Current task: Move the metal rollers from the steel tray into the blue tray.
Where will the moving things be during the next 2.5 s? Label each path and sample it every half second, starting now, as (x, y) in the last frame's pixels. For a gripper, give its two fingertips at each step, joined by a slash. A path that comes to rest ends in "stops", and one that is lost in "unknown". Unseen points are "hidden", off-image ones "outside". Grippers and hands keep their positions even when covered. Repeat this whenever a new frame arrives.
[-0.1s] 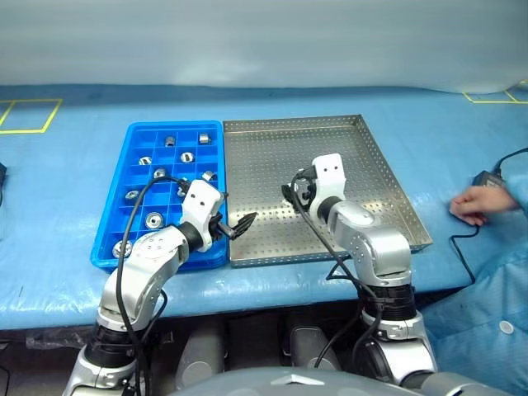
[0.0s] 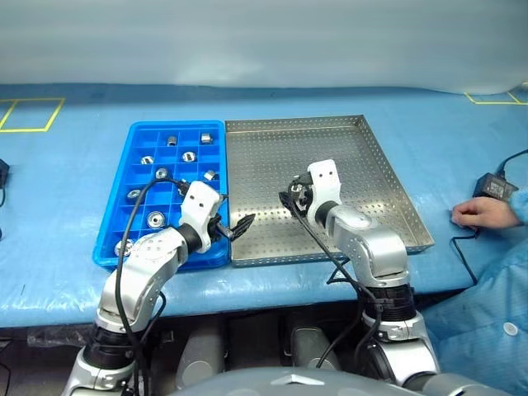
metal roller: (297, 192) (270, 196) (243, 200) (212, 212) (201, 226) (190, 240)
left gripper: (255, 215)/(252, 218) (234, 212)/(233, 216) (213, 210)/(213, 214) (186, 211)/(187, 215) (182, 214)/(183, 218) (177, 217)/(179, 220)
right gripper: (287, 204)/(297, 195) (259, 207)/(269, 196) (231, 211)/(241, 198) (200, 221)/(210, 207) (189, 229)/(199, 219) (178, 238)/(188, 231)

